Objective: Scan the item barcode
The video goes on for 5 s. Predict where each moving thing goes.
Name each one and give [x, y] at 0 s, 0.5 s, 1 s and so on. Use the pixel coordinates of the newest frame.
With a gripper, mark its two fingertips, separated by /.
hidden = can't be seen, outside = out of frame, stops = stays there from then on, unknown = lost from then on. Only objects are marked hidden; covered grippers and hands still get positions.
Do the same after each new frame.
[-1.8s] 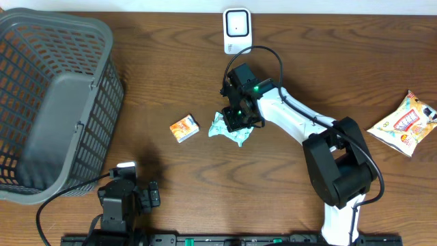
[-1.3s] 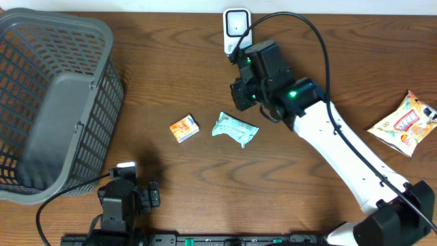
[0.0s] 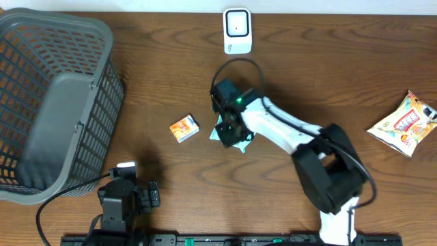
light teal packet: [232, 133] [232, 132] [232, 132] [232, 132] [232, 132] [238, 124] [250, 101] [264, 70] [278, 38] [267, 29] [249, 26]
robot's right gripper: [231, 141]/[231, 141] [224, 122]/[227, 121] [231, 122]/[258, 135] [238, 130]/[253, 142] [240, 128]/[249, 135] [242, 128]/[242, 128] [272, 95]/[272, 95] [310, 52]/[310, 52] [283, 30]/[283, 30] [251, 16]/[251, 16] [236, 23]/[236, 23]

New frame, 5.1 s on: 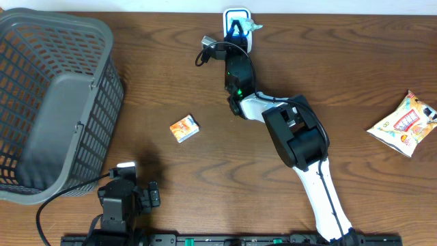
light teal packet: [246, 25] [242, 26] [264, 27] [359, 41] [391, 94] hidden hidden [393, 93] stops
small orange tissue pack: [184, 128] [184, 128] [184, 128] [184, 128] [184, 128] [184, 128] [184, 128] [185, 129] [186, 131] [190, 136] [192, 139]
robot's right gripper: [236, 23]/[236, 23] [230, 28]/[230, 28] [249, 24]/[250, 24] [378, 30]/[378, 30] [402, 85]/[418, 93] [366, 31]/[390, 48] [212, 89]/[229, 88] [184, 129]/[200, 121] [191, 127]/[195, 125] [194, 136]/[194, 136] [225, 118]/[228, 118]

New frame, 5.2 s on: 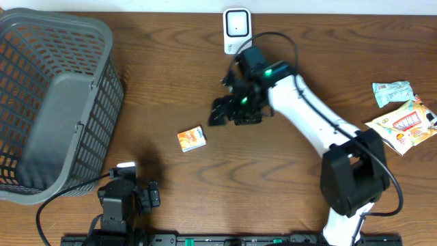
small orange tissue pack: [192, 139] [192, 139] [192, 139] [190, 139] [190, 139] [193, 133] [194, 110] [214, 137] [225, 139] [232, 134] [243, 112]
robot's right gripper: [207, 126]/[233, 124] [193, 146]/[214, 135] [192, 140]/[208, 133] [195, 141]/[198, 139] [196, 139]/[196, 139] [201, 132]/[201, 132] [204, 106]/[204, 106] [231, 128]/[231, 128] [239, 131]/[239, 131] [238, 126]/[238, 126] [255, 111]/[255, 111]

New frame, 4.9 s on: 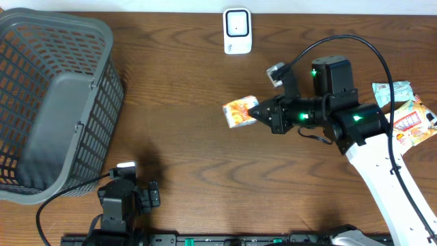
small orange tissue pack: [241, 112] [249, 110] [240, 55] [235, 30] [234, 27] [232, 29] [235, 40] hidden hidden [382, 113] [381, 113]
robot's right gripper: [252, 111]/[252, 111] [257, 112]/[257, 112] [246, 58]/[246, 58] [239, 35]/[239, 35] [235, 34]/[235, 34] [237, 36]/[237, 36] [235, 38]/[235, 38] [311, 61]/[311, 61] [385, 110]/[386, 112] [380, 84]/[405, 108] [379, 63]/[413, 92]

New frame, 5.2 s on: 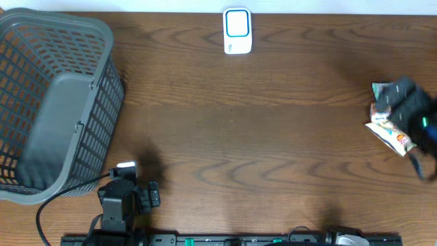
small orange tissue pack: [380, 113] [376, 111] [369, 111] stops
robot's left gripper: [117, 184]/[151, 180] [117, 184]/[151, 180] [117, 184]/[151, 180] [117, 184]/[151, 180] [117, 184]/[151, 180] [117, 184]/[151, 180] [117, 184]/[151, 180] [117, 184]/[151, 180] [117, 169]/[152, 165] [111, 132]/[149, 132] [114, 140]/[150, 139]
robot's right gripper: [386, 92]/[424, 122] [389, 152]/[431, 184] [390, 163]/[432, 192] [388, 184]/outside [344, 149]/[394, 137] [323, 133]/[361, 132] [318, 138]/[353, 140] stops

